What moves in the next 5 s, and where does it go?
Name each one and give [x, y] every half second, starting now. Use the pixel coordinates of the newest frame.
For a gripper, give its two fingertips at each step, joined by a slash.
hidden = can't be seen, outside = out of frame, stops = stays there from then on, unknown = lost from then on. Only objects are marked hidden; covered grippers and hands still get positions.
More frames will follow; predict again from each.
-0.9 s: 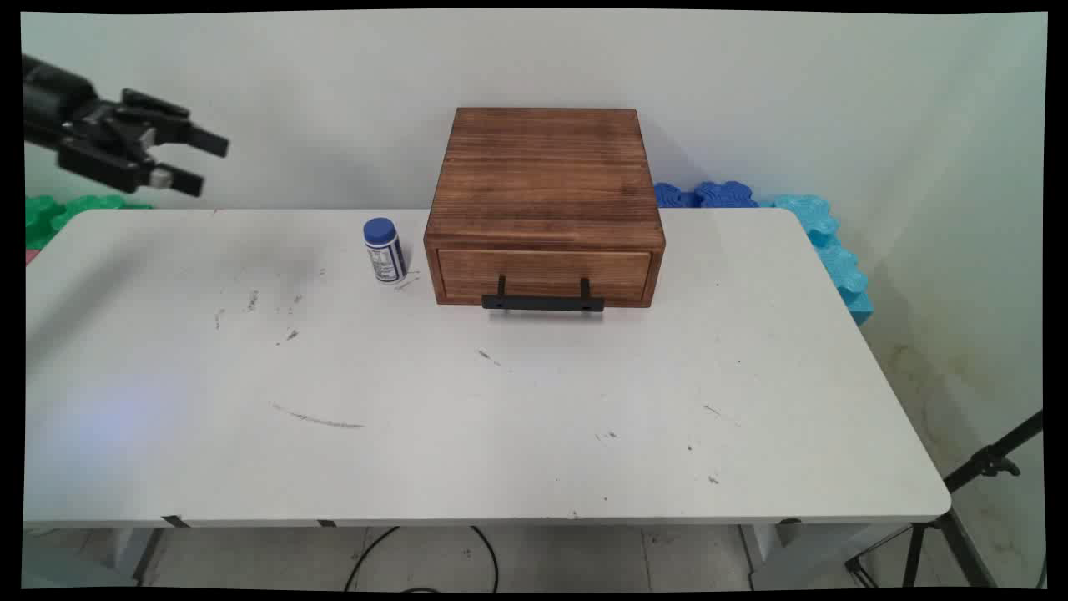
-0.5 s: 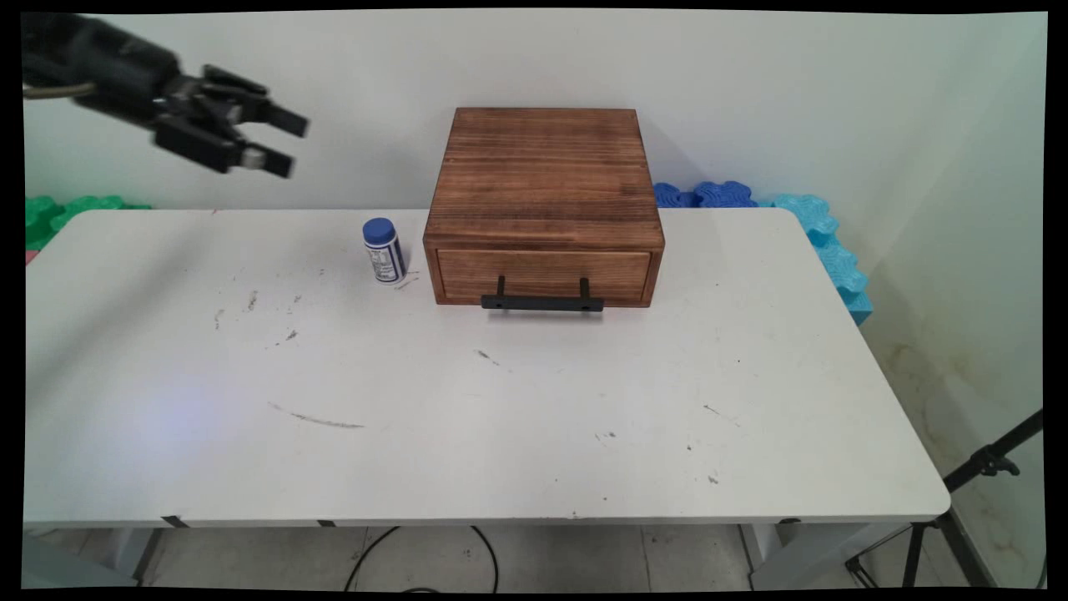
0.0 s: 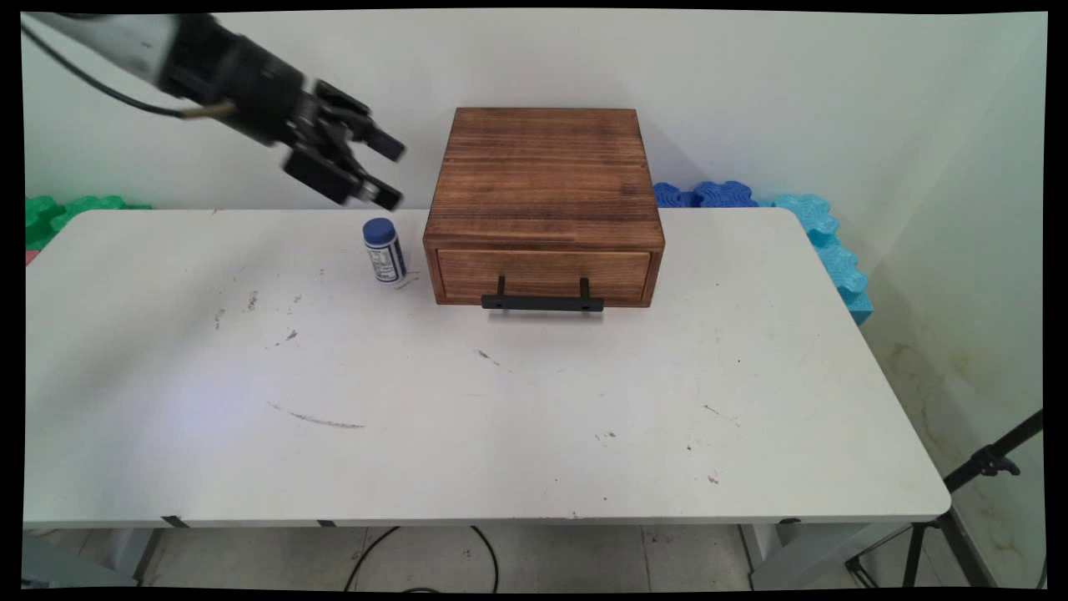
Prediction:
wooden drawer with black handle: [544, 222] [544, 222] [544, 222] [544, 222] [544, 222] [544, 222] [544, 222] [544, 227] [544, 238] [544, 253] [544, 270]
black robot gripper: [395, 200]/[400, 152] [455, 257]/[455, 202] [487, 292]/[496, 239] [526, 317]/[529, 262] [542, 334]/[544, 279] [549, 344]/[547, 291] [550, 353]/[547, 298] [546, 366]/[545, 309] [544, 385]/[543, 326] [540, 410]/[540, 348] [537, 437]/[538, 371]

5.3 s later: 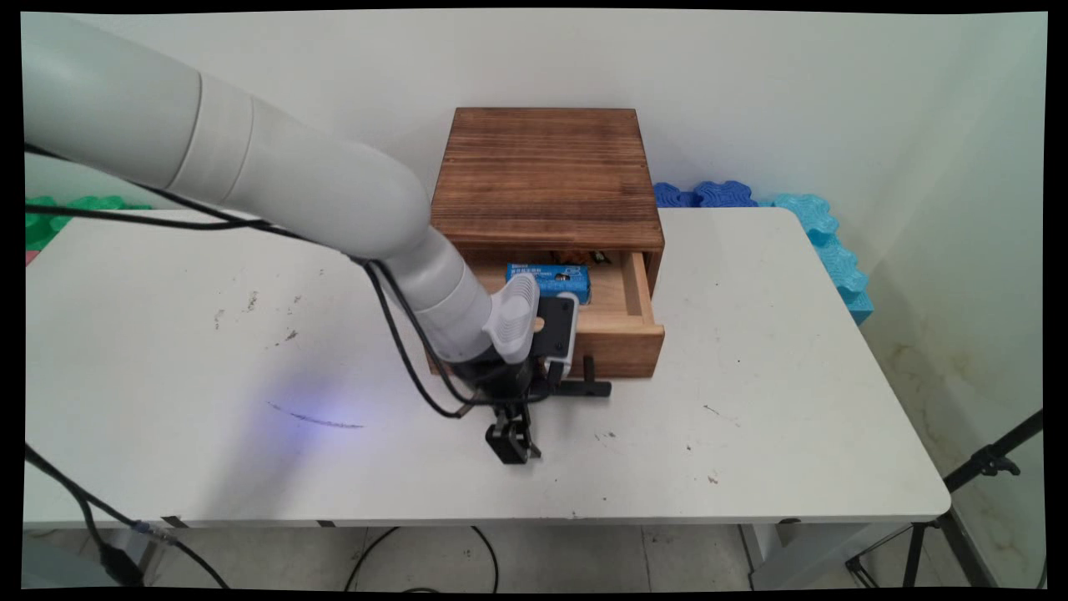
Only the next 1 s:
wooden drawer with black handle: [544, 279] [544, 299] [544, 320]
small blue box: [547, 284] [547, 302] [547, 321]
orange snack packet: [579, 252] [579, 269] [579, 286]
black robot gripper: [536, 452]/[537, 384] [534, 484]/[536, 412] [533, 516]/[535, 440]

